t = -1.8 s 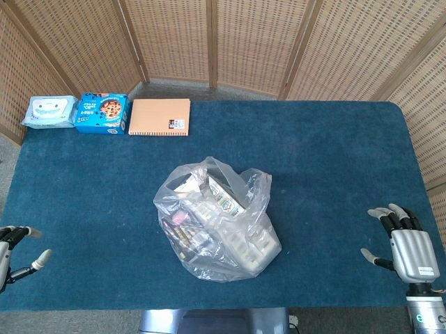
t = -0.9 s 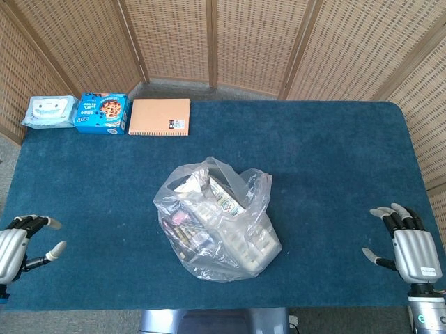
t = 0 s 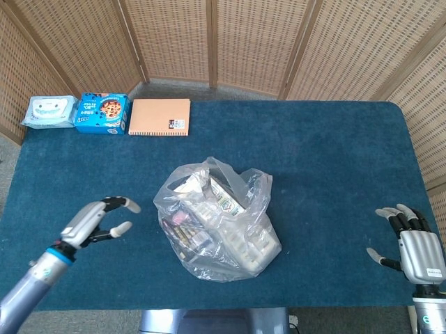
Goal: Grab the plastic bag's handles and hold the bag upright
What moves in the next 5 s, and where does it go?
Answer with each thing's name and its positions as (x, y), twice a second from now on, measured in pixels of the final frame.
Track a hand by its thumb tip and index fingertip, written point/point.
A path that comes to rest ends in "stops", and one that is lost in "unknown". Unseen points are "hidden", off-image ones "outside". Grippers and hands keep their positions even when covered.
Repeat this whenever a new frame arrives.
left robot hand: (130, 223)/(139, 211) (174, 216)/(190, 203) (176, 205)/(189, 193) (185, 192)/(198, 184) (202, 182)/(216, 176) (201, 159)/(225, 164) (175, 139)/(209, 154) (153, 137)/(186, 153) (157, 137)/(188, 155) (167, 135)/(198, 154) (173, 133)/(204, 151)
right robot hand: (368, 249)/(376, 212) (375, 250)/(385, 212) (376, 250)/(386, 212) (380, 252)/(392, 214) (384, 253)/(396, 215) (387, 253)/(400, 215) (374, 248)/(385, 209) (339, 234)/(344, 194) (301, 218)/(302, 181) (281, 210)/(282, 172) (266, 209)/(265, 168)

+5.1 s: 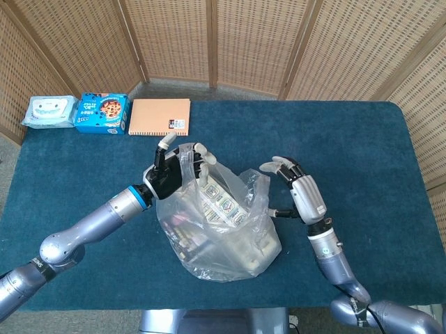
left robot hand: (174, 133)/(206, 152) (167, 132)/(198, 151) (166, 141)/(194, 163) (180, 141)/(208, 163) (205, 148)/(229, 172) (228, 159)/(247, 181) (231, 162)/(251, 191) (224, 158)/(247, 187) (214, 146)/(240, 174) (210, 144)/(236, 172) (194, 139)/(223, 165)
right robot hand: (262, 210)/(261, 168) (255, 191)/(262, 168) (263, 180)/(272, 157) (261, 178)/(268, 153) (251, 181)/(258, 154) (239, 178)/(246, 152) (235, 172)/(241, 145) (235, 167)/(240, 140) (241, 166)/(243, 141) (250, 166)/(254, 137) (274, 165)/(281, 136)

